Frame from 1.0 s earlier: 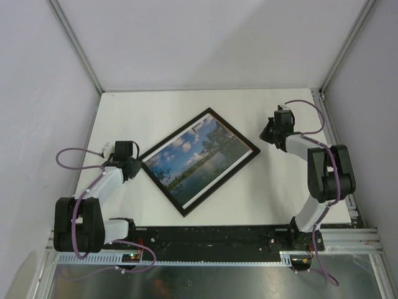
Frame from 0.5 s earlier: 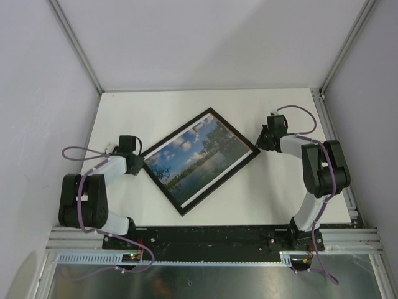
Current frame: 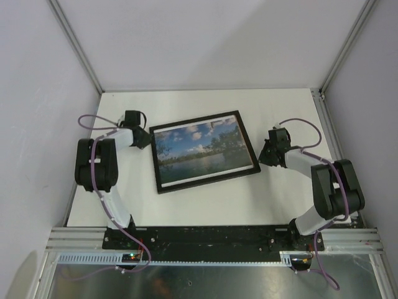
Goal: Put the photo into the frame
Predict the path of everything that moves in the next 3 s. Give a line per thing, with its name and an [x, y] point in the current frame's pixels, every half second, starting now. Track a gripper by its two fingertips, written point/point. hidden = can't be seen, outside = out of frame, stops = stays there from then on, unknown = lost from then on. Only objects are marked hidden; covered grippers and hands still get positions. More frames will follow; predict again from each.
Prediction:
black picture frame with landscape photo: [201, 150] [213, 151] stops
robot's left gripper: [150, 143]/[150, 143] [168, 132]/[168, 132] [162, 147]/[162, 147] [158, 159]/[158, 159] [158, 161]/[158, 161] [144, 129]/[159, 119] [149, 125]/[168, 120]
robot's right gripper: [259, 161]/[259, 161] [263, 173]/[263, 173] [262, 167]/[262, 167] [261, 161]/[261, 161] [262, 161]/[262, 161] [265, 130]/[279, 136] [256, 127]/[274, 132]

